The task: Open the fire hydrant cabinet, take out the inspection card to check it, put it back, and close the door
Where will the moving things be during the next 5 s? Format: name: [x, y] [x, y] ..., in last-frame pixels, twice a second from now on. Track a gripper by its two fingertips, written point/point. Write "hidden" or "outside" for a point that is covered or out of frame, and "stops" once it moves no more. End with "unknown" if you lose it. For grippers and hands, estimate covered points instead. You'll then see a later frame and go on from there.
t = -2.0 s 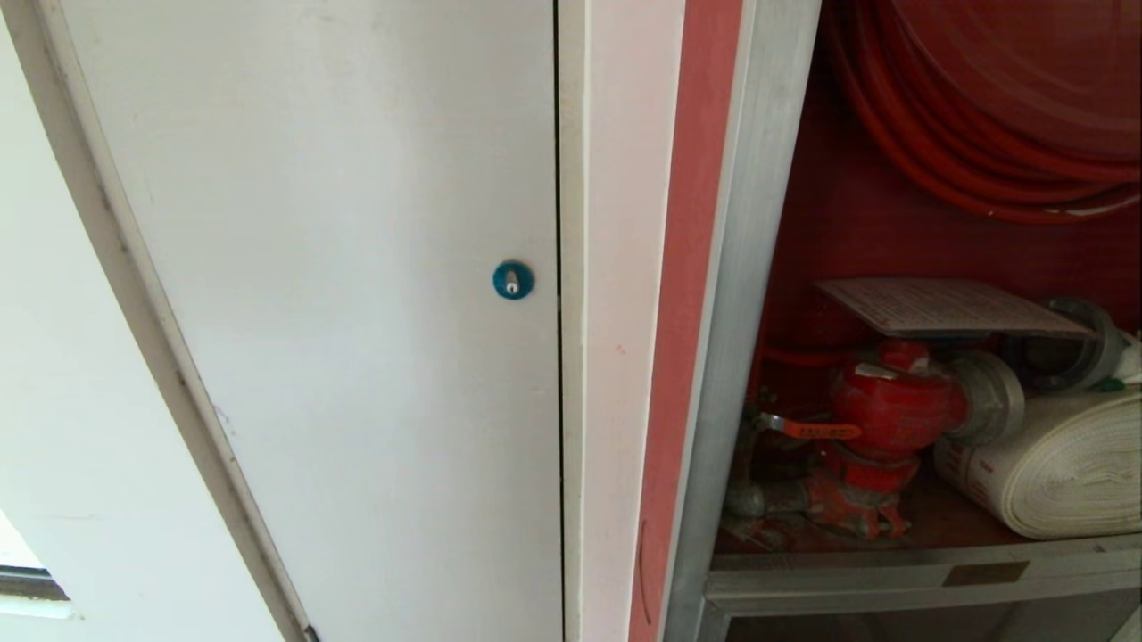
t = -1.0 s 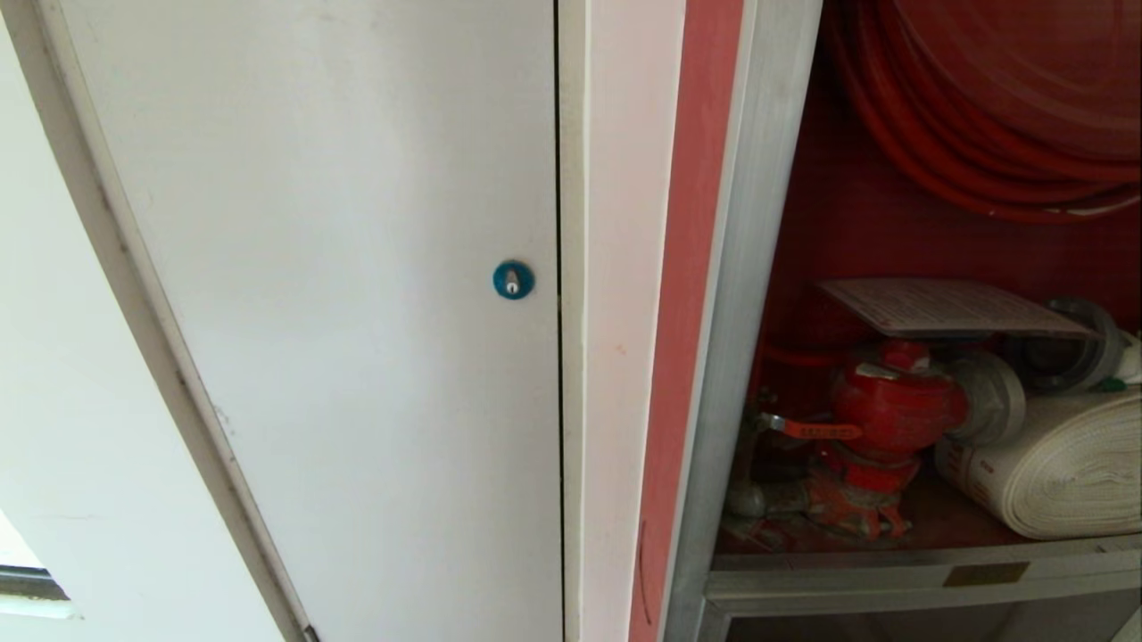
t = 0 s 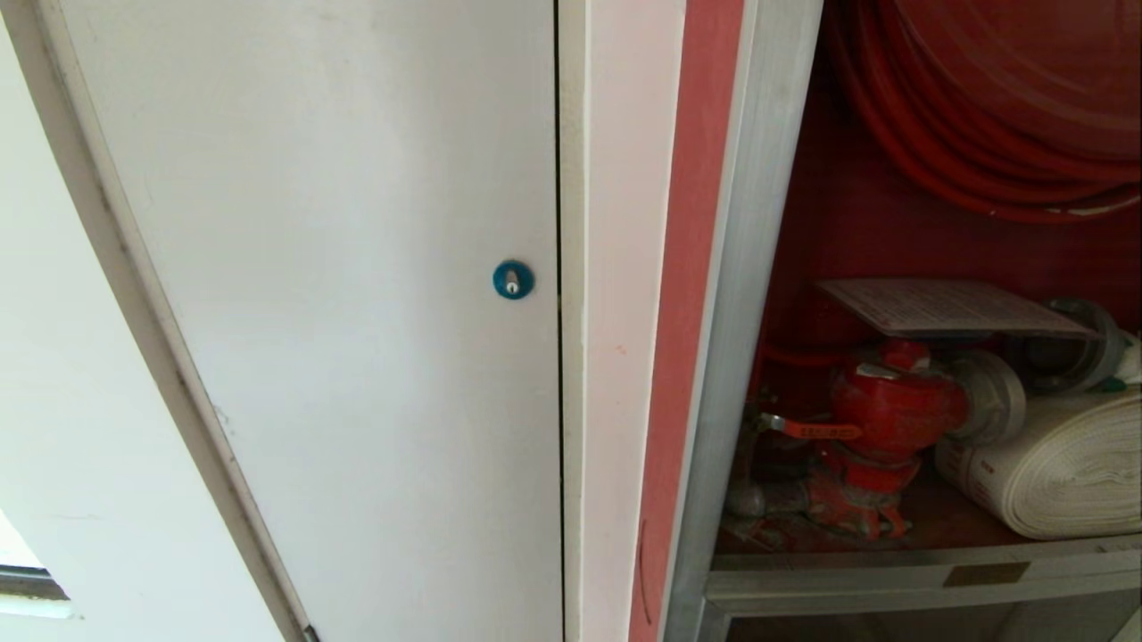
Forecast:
laminated inspection card: [955, 307] [955, 307] [955, 307] [955, 307] [955, 307] [955, 307] [955, 307] [957, 295] [986, 294] [1009, 312] [1038, 328]
right gripper: outside outside [1101, 269]/[1081, 382] [1074, 263]/[1055, 378] [1045, 262]/[1026, 375] [1030, 264]/[1012, 372] [1017, 294]/[1009, 341] [1016, 305]/[1014, 317] [1040, 300]/[1038, 311] [1103, 318]/[1102, 329] outside

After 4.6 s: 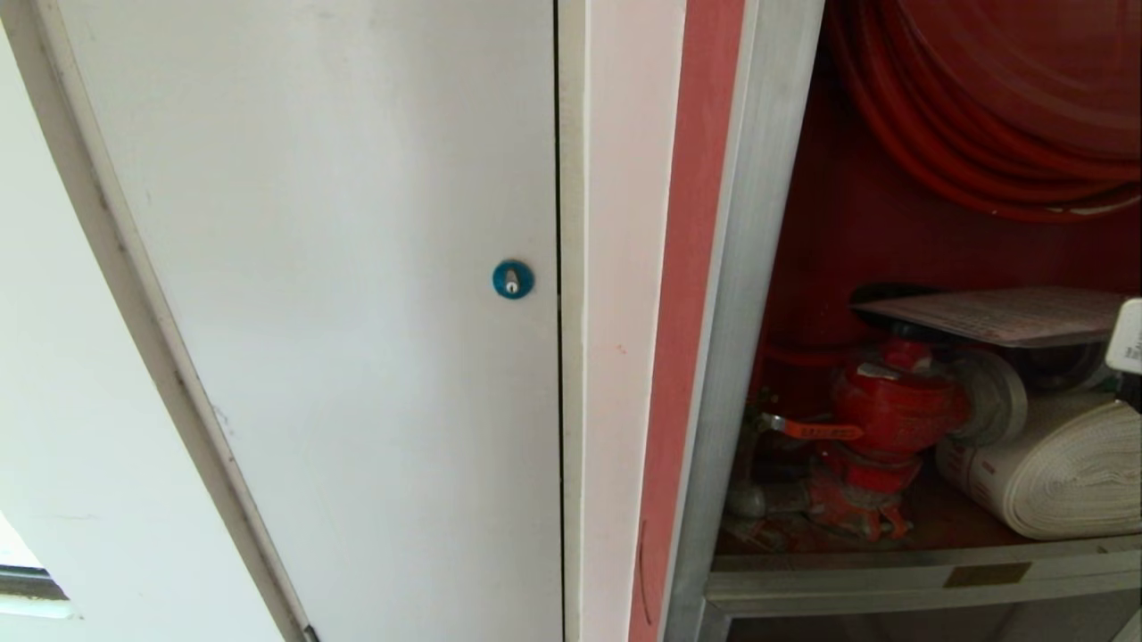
laminated inspection card: [1014, 316] [1044, 331] [1069, 354] [1016, 339] [926, 287] [849, 297] [782, 317] [699, 392] [719, 392] [733, 390] [725, 361]
right gripper: [1117, 323]/[1115, 333] outside outside outside [915, 485]/[926, 476] [829, 495]/[840, 486] [771, 510]/[782, 499] [747, 615]/[758, 603] [819, 636]/[832, 634] [848, 640]/[860, 640] [843, 640]/[855, 638]

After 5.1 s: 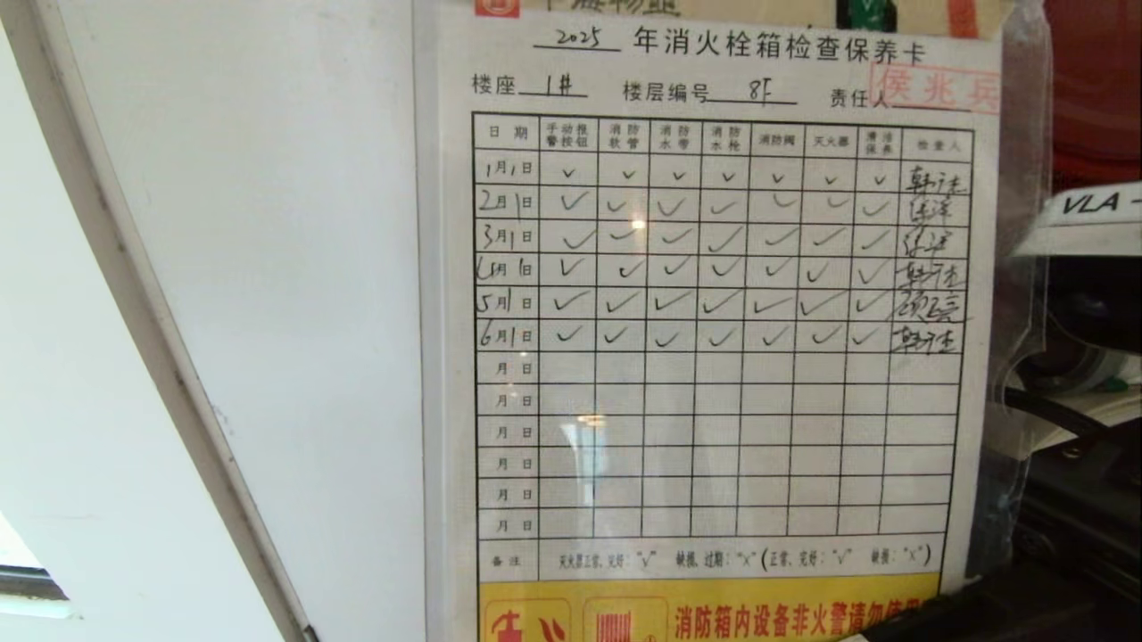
laminated inspection card: [721, 350] [716, 351] [716, 350] [713, 360] [771, 356] [922, 338] [1090, 314] [1127, 266] [1110, 246] [1081, 199] [1031, 219]
right gripper: [839, 640]/[851, 637] [830, 640]/[843, 638] [828, 640]/[840, 637] [825, 640]/[837, 640] [848, 633]/[860, 630] [922, 607]/[933, 596] [1126, 544]/[1137, 535] outside outside outside outside

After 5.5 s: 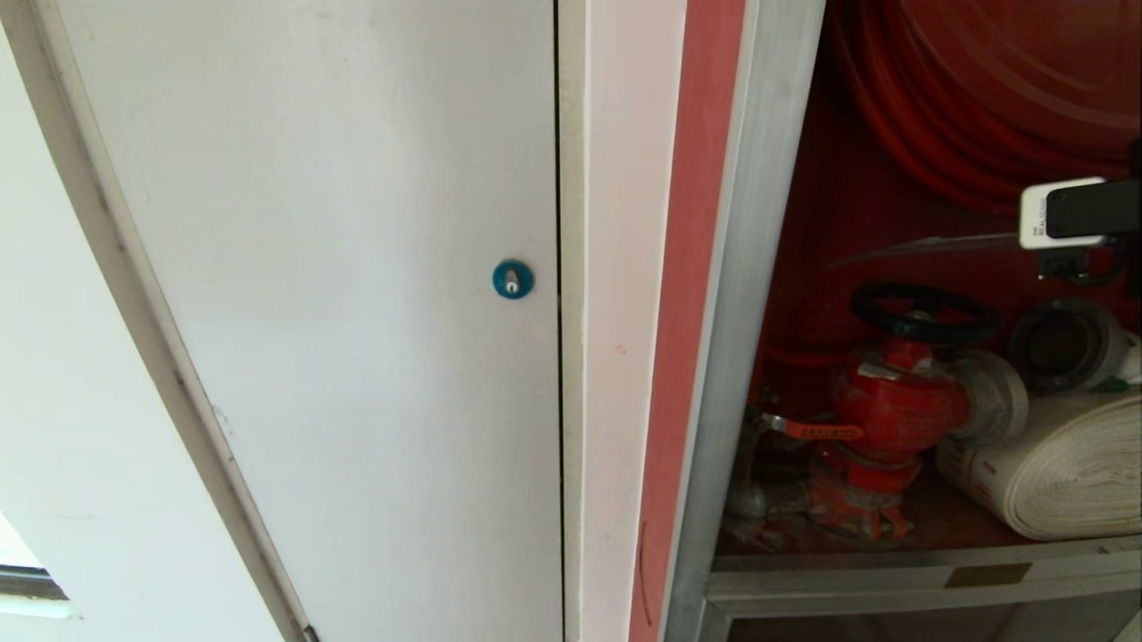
laminated inspection card: [976, 246] [948, 278] [942, 279] [947, 289] [955, 304] stops
right gripper: [1042, 234]/[1042, 244] [1007, 269]/[1007, 279] [999, 274]/[999, 286] [1008, 260]/[1004, 310] [1028, 240]/[1017, 345] [1064, 254]/[1049, 368] [1110, 296]/[1096, 408] outside outside outside outside

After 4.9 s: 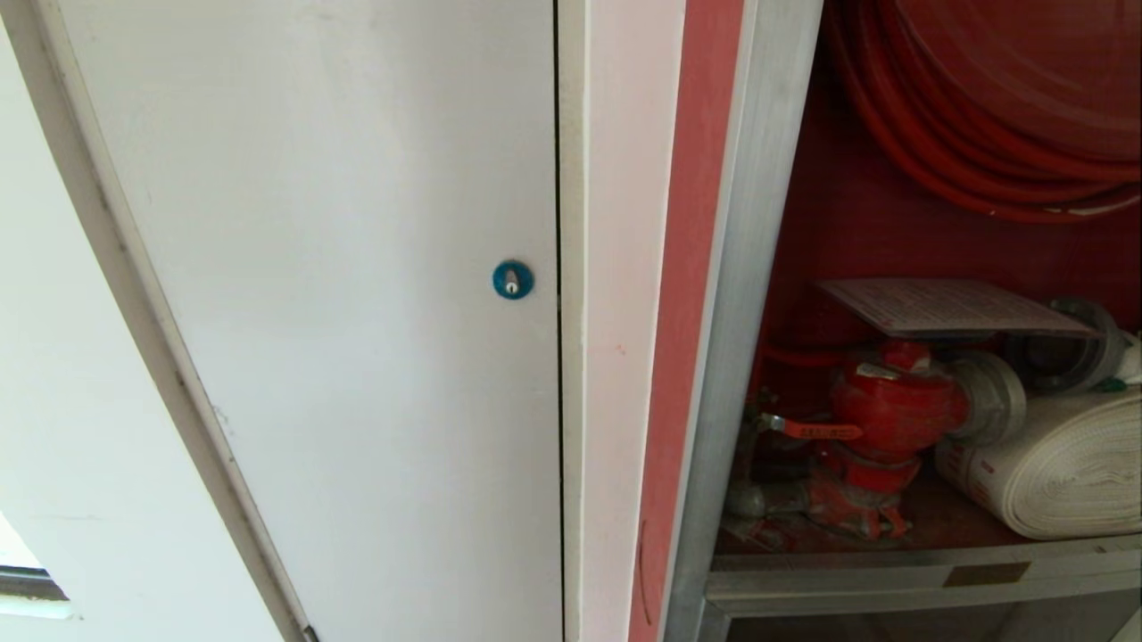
laminated inspection card: [955, 307] [955, 307] [955, 307] [955, 307] [955, 307] [955, 307] [955, 307] [955, 307] [955, 307] [955, 307] [934, 297]

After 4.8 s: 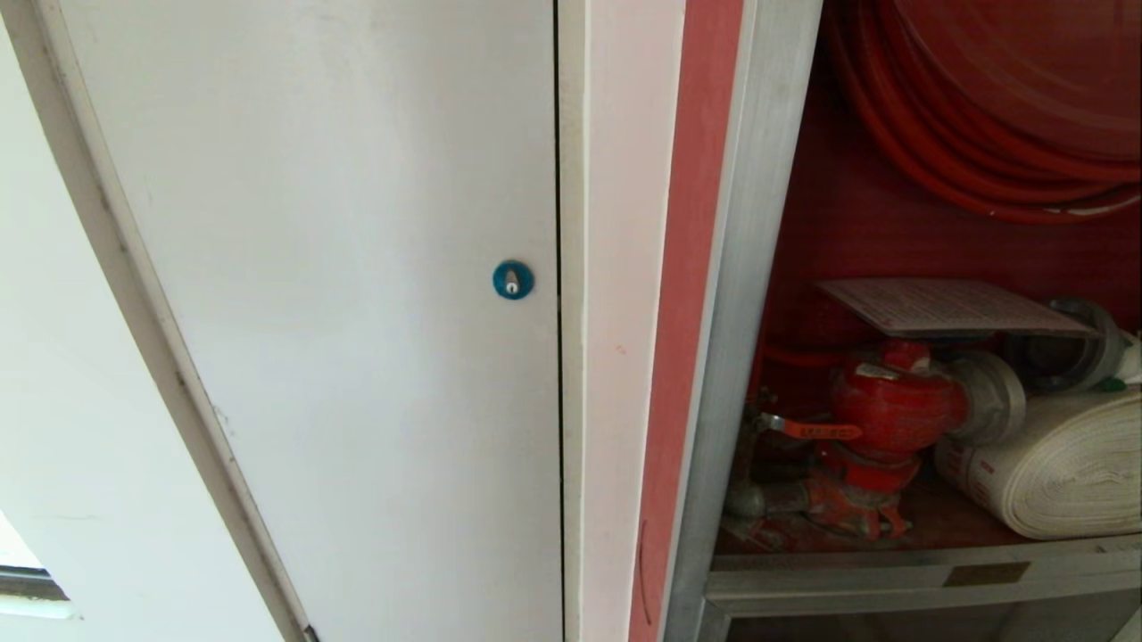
laminated inspection card: [955, 307] [903, 282] [849, 259] [811, 242] [795, 234] [782, 226] stops

